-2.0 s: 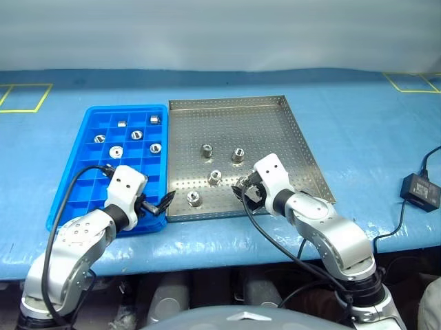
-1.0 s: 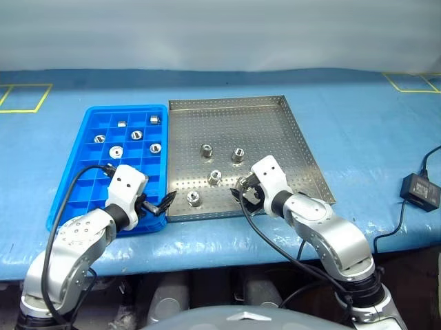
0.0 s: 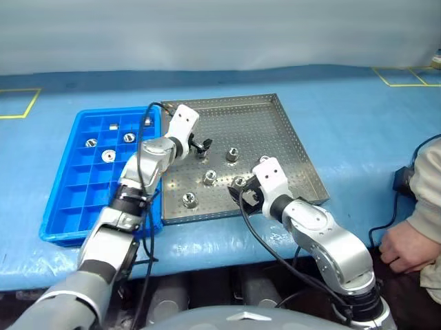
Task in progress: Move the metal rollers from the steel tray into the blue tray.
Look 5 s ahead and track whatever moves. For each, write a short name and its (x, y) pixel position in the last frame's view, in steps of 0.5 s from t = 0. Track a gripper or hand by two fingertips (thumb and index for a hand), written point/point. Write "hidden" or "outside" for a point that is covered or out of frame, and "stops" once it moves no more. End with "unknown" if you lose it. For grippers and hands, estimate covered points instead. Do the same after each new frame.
metal roller: (201, 152) (194, 155) (164, 146) (87, 148) hidden hidden (78, 180) (77, 181) (85, 176) (95, 170) hidden
metal roller: (209, 177) (205, 178) (204, 177) hidden (217, 177) (213, 177) (208, 177) (207, 175) (176, 177) (141, 182) hidden
metal roller: (189, 200) (185, 201) (187, 200) (198, 198) (196, 198) (192, 199) (189, 199) (189, 199) (193, 199) (199, 198) (202, 197)
metal roller: (232, 154) (227, 154) (230, 154) (244, 155) (241, 155) (236, 155) (231, 154) (230, 154) (236, 155) (244, 156) (248, 157)
metal roller: (264, 162) (258, 161) (261, 162) (275, 166) (272, 165) hidden (262, 162) (261, 162) (268, 164) (276, 167) (280, 168)
left gripper: (189, 135)/(212, 140) (187, 145)/(203, 148) (163, 139)/(176, 142) (81, 143)/(96, 140) (79, 158)/(99, 154) (174, 129)/(201, 144) (196, 181)/(218, 192) (203, 170)/(212, 179) (170, 173)/(182, 178) (133, 177)/(148, 178) (110, 159)/(147, 158)
right gripper: (227, 186)/(249, 177) (228, 187)/(249, 178) (218, 185)/(240, 174) (192, 184)/(216, 173) (196, 187)/(219, 175) (223, 186)/(246, 176) (227, 190)/(250, 180) (227, 191)/(251, 181) (217, 192)/(241, 180) (206, 194)/(230, 181) (201, 197)/(226, 180)
human hand: (393, 268)/(382, 256) (396, 244)/(386, 232) (400, 236)/(393, 222) (417, 250)/(409, 238) (412, 249)/(404, 237) (407, 243)/(399, 231) (401, 236)/(393, 224) (400, 235)/(392, 223) (406, 243)/(399, 231) (414, 253)/(407, 241) (418, 258)/(411, 245)

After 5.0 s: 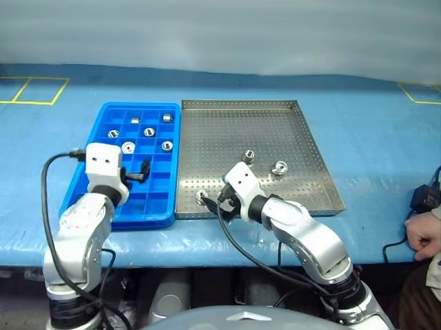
metal roller: hidden (87, 174) (79, 179) (79, 179) hidden hidden (102, 166) (96, 169) (91, 173) (94, 171) (110, 163)
metal roller: hidden hidden hidden hidden hidden hidden (119, 184) (114, 187) (108, 190) (112, 188) (125, 181)
metal roller: (202, 197) (193, 199) (189, 199) (185, 180) hidden hidden hidden hidden (78, 213) (83, 209) (97, 199)
metal roller: (248, 157) (237, 155) (232, 154) (232, 154) (241, 155) (247, 156) (250, 157) (245, 156) (240, 155) (227, 154) (205, 153)
metal roller: (280, 168) (269, 164) (263, 163) (263, 163) (272, 165) (279, 168) (282, 169) (277, 167) (273, 165) (276, 167) (290, 172)
metal roller: hidden (242, 183) (238, 183) (238, 183) hidden hidden (254, 187) (250, 185) (246, 184) (249, 185) (261, 189)
left gripper: (110, 159)/(147, 158) (183, 162)/(204, 181) (190, 189)/(203, 207) (189, 172)/(201, 182) (98, 148)/(113, 145) (81, 171)/(109, 168) (82, 173)/(120, 171) (128, 172)/(162, 177) (174, 170)/(205, 183) (179, 172)/(210, 184) (153, 176)/(186, 183)
right gripper: (201, 197)/(226, 180) (215, 199)/(241, 181) (213, 199)/(243, 181) (213, 197)/(241, 179) (192, 197)/(213, 172) (181, 203)/(199, 174) (181, 201)/(197, 172) (201, 182)/(218, 163) (220, 162)/(238, 155) (219, 154)/(235, 150) (198, 154)/(213, 147)
human hand: (418, 258)/(411, 245) (406, 245)/(398, 232) (400, 237)/(393, 225) (400, 237)/(393, 225) (409, 247)/(402, 235) (416, 257)/(409, 244) (418, 261)/(412, 248) (414, 255)/(408, 242) (410, 249)/(403, 236) (409, 247)/(402, 234) outside

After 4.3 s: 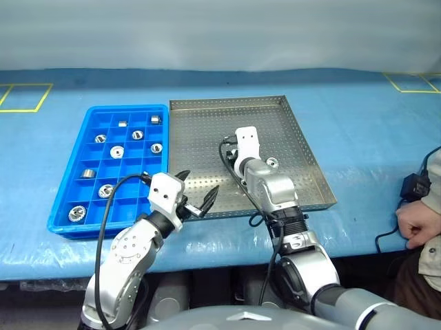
metal roller: (88, 174) (103, 166) (119, 158) (136, 150) (134, 151) (131, 151) (111, 161) (92, 171) stops
metal roller: (106, 191) (120, 184) (133, 177) (148, 169) (146, 170) (144, 171) (126, 180) (109, 189) stops
metal roller: (77, 213) (91, 203) (105, 193) (121, 183) hidden hidden (81, 209) stops
metal roller: (236, 154) (214, 153) (192, 152) (175, 151) (173, 153) (172, 154) (154, 160) (137, 165) stops
metal roller: (271, 164) (285, 170) (299, 176) (315, 183) (313, 182) (311, 180) hidden hidden (234, 154) (233, 154) (230, 153)
metal roller: (245, 184) (256, 187) (268, 191) (282, 196) hidden hidden (247, 185) stops
left gripper: (190, 171)/(219, 185) (163, 174)/(195, 183) (137, 178)/(171, 181) (114, 181)/(152, 180) (128, 176)/(164, 179) (141, 171)/(176, 177) (166, 169)/(197, 180) (186, 172)/(215, 188) (188, 173)/(217, 189) (187, 173)/(215, 189) (184, 175)/(213, 189)
right gripper: (228, 154)/(244, 151) (206, 154)/(222, 148) (185, 155)/(199, 146) (167, 155)/(182, 144) (185, 150)/(203, 139) (203, 145)/(224, 134) (237, 153)/(263, 144) (259, 166)/(289, 161) (258, 167)/(288, 163) (251, 164)/(278, 159) (237, 159)/(258, 153)
human hand: (409, 247)/(402, 234) outside outside outside outside outside (326, 130)/(322, 124) (290, 148)/(284, 139) (248, 146)/(243, 139) (291, 155)/(289, 149) (345, 214)/(339, 206)

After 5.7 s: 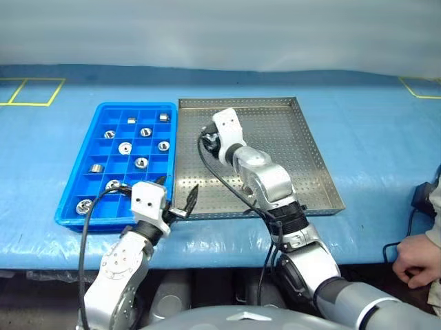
metal roller: (96, 168) (112, 161) (118, 157) (107, 163) (92, 171) (93, 171) (93, 171) (93, 171) (95, 169) (99, 168) (113, 161)
metal roller: (113, 186) (127, 179) (132, 176) (122, 181) (108, 189) (110, 188) (110, 188) (110, 188) (112, 187) (115, 186) (128, 179)
metal roller: (84, 207) (99, 197) (104, 192) (94, 200) (80, 210) (81, 209) (81, 209) (81, 209) (83, 207) (86, 206) (99, 196)
metal roller: (141, 163) (155, 158) (161, 157) (151, 160) (137, 165) (138, 164) (138, 164) (138, 164) (141, 163) (143, 162) (156, 159)
metal roller: (214, 142) (166, 164) (172, 176) (165, 181) hidden (156, 187) (156, 187) (156, 187) (158, 186) (161, 186) hidden
metal roller: (249, 187) (263, 188) (267, 190) hidden (246, 183) (245, 175) (238, 140) (238, 141) (238, 141) (238, 142) (204, 164)
left gripper: (166, 176)/(198, 184) (133, 191)/(167, 199) (142, 189)/(177, 195) (164, 179)/(195, 189) (179, 179)/(208, 194) (181, 179)/(209, 195) (181, 179)/(209, 195) (179, 181)/(208, 195) (177, 180)/(207, 194) (174, 181)/(205, 193) (143, 190)/(177, 197)
right gripper: (206, 144)/(220, 137) (159, 168)/(173, 157) (164, 180)/(179, 170) (199, 166)/(220, 153) (227, 186)/(253, 175) (231, 190)/(256, 179) (229, 190)/(254, 179) (225, 166)/(252, 157) (228, 149)/(249, 142) (229, 143)/(246, 138) (195, 166)/(211, 159)
human hand: (411, 287)/(398, 275) (420, 303)/(408, 291) (424, 312)/(412, 300) (395, 268)/(386, 258) (281, 145)/(276, 140) (249, 169)/(241, 167) (235, 148)/(229, 135) (408, 280)/(394, 274) (401, 288)/(389, 279) (403, 290)/(391, 279) (407, 306)/(395, 296)

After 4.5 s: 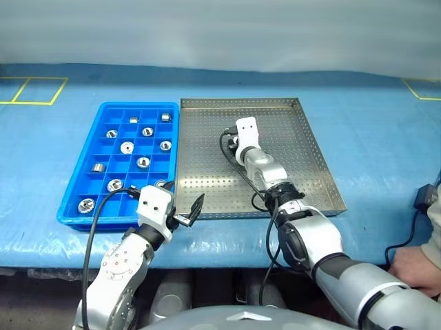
metal roller: (99, 168) (113, 161) (128, 154) (129, 153) (123, 155) (110, 161) (109, 162) (107, 162) (102, 166) (106, 163) (125, 155)
metal roller: (115, 186) (128, 179) (140, 173) (142, 172) (136, 174) (125, 179) (124, 180) (123, 181) (117, 183) (122, 181) (138, 174)
metal roller: (86, 206) (99, 196) (112, 187) (113, 187) (108, 190) (96, 197) (95, 198) (94, 199) (89, 203) (94, 200) (110, 189)
metal roller: (143, 162) (156, 159) (169, 155) (171, 154) (165, 154) hidden (235, 154) hidden (227, 156) (224, 157) (199, 151)
metal roller: (161, 186) hidden hidden hidden (180, 179) (170, 183) (169, 183) (168, 183) (163, 185) (167, 184) (181, 180)
metal roller: (238, 142) (204, 164) (170, 186) (160, 193) (154, 196) (143, 199) (142, 200) hidden hidden hidden hidden
left gripper: (174, 181)/(205, 193) (143, 190)/(177, 197) (111, 200)/(150, 200) (117, 195)/(154, 197) (133, 186)/(168, 192) (136, 186)/(170, 193) (141, 186)/(174, 192) (152, 180)/(185, 189) (169, 178)/(201, 188) (162, 181)/(194, 188) (139, 187)/(174, 189)
right gripper: (229, 143)/(246, 138) (195, 166)/(211, 159) (161, 190)/(176, 179) (162, 189)/(179, 177) (173, 179)/(194, 165) (179, 181)/(201, 168) (179, 182)/(201, 168) (200, 160)/(221, 148) (217, 158)/(237, 149) (216, 160)/(231, 153) (192, 154)/(206, 145)
human hand: (403, 290)/(391, 279) (407, 306)/(395, 296) (411, 323)/(399, 313) (317, 260)/(308, 252) (163, 151)/(159, 142) (147, 153)/(145, 141) (252, 157)/(248, 147) (384, 311)/(373, 299) (402, 307)/(394, 296) (422, 322)/(411, 311) outside

